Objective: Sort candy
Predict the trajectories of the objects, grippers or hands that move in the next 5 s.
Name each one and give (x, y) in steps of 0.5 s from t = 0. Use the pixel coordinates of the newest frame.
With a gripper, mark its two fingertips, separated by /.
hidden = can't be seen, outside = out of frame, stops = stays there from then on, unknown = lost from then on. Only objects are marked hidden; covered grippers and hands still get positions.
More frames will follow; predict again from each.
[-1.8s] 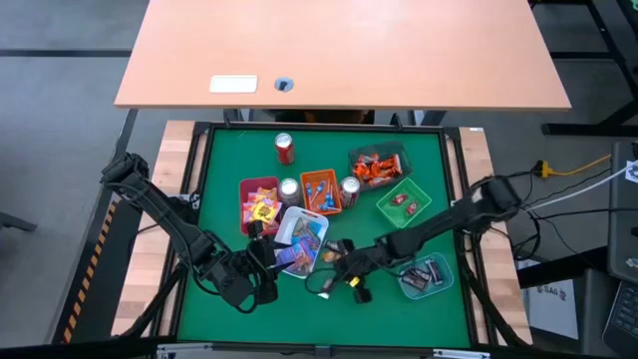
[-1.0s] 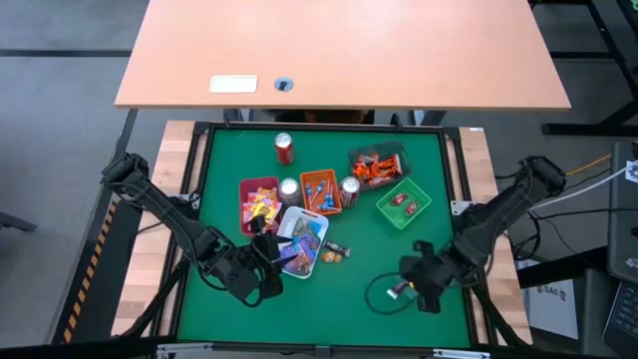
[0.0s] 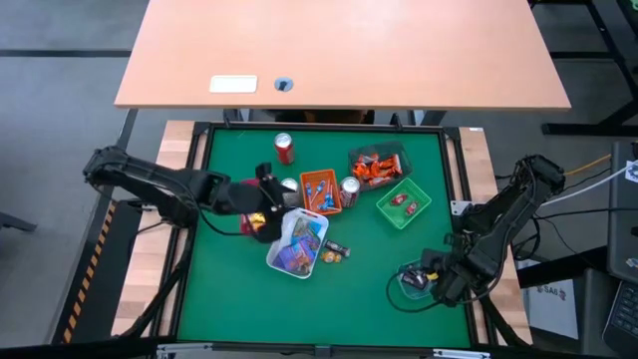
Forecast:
robot's left gripper: (298, 194)/(300, 208) (266, 186)/(268, 198) (247, 187)/(248, 198) (243, 189)/(243, 202) (242, 191)/(242, 203) (242, 190)/(242, 203) (249, 194)/(249, 207) stops
robot's right gripper: (438, 273)/(439, 272) (444, 278)/(446, 269) (405, 265)/(407, 255) (365, 258)/(366, 249) (341, 266)/(343, 251) (327, 279)/(326, 263) (326, 271)/(325, 256) (326, 264)/(326, 250) (328, 269)/(327, 256) (330, 270)/(329, 263) (357, 256)/(356, 249)

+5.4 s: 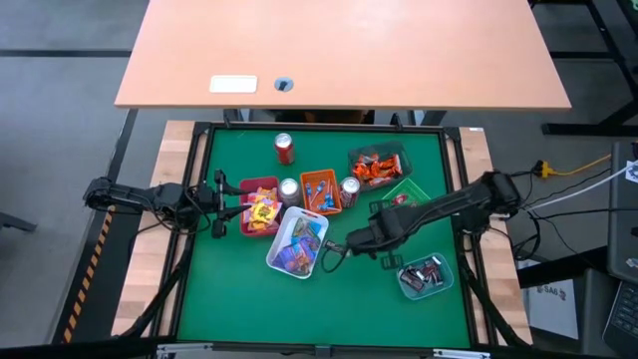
robot's right gripper: (381, 240)/(380, 233) (408, 219)/(408, 213) (409, 217)/(409, 211) (406, 210)/(404, 204) (404, 208)/(403, 199) (397, 198)/(395, 184) (354, 224)/(353, 209) (343, 242)/(344, 228) (338, 261)/(338, 247) (337, 255)/(338, 241) (338, 253)/(339, 244)

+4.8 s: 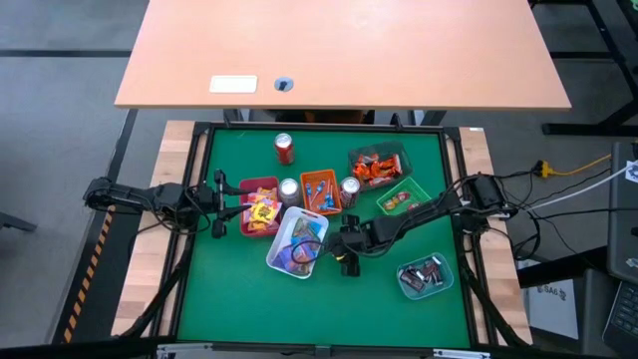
robot's right gripper: (338, 255)/(338, 242) (339, 253)/(339, 248) (347, 252)/(347, 247) (365, 260)/(364, 255) (404, 266)/(403, 261) (430, 269)/(430, 263) (430, 269)/(430, 263) (428, 269)/(427, 256) (417, 253)/(416, 246) (381, 243)/(381, 238) (347, 245)/(347, 240)

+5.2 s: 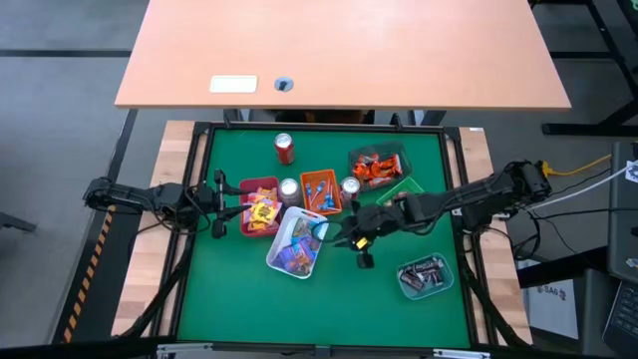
robot's right gripper: (335, 245)/(334, 240) (334, 227)/(334, 226) (379, 212)/(379, 212) (389, 217)/(389, 217) (393, 218)/(393, 218) (394, 222)/(394, 221) (393, 212)/(393, 211) (393, 208)/(393, 207) stops

